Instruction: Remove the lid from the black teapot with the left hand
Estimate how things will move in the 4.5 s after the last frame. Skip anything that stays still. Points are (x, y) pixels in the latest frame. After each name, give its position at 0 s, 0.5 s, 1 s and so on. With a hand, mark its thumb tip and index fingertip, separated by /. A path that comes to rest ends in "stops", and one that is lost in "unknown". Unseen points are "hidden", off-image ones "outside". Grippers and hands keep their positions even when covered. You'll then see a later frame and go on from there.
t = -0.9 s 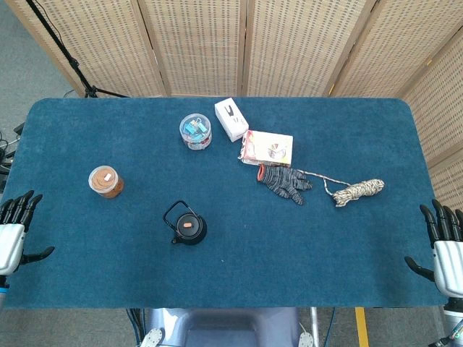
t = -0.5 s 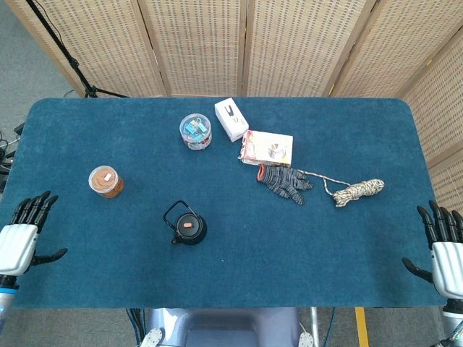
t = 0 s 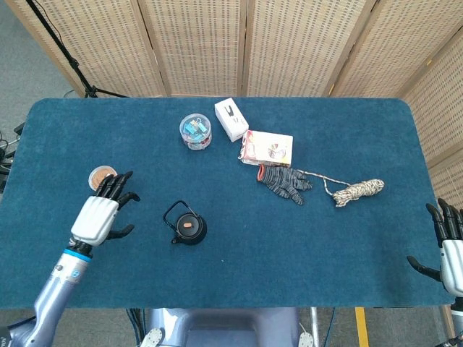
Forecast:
black teapot lid with brown knob: (188, 226) (188, 226) (188, 226) (188, 226) (188, 226) (189, 225) (185, 221) (157, 218) (136, 223) (131, 227)
left robot hand: (133, 226)/(139, 200) (183, 236)/(190, 213) (187, 232)/(192, 215) (185, 230)/(188, 220) (185, 229)/(188, 221) (186, 228)/(189, 220) (182, 224)/(185, 216) (154, 222)/(157, 214) (133, 226)/(136, 218) (129, 237)/(133, 205)

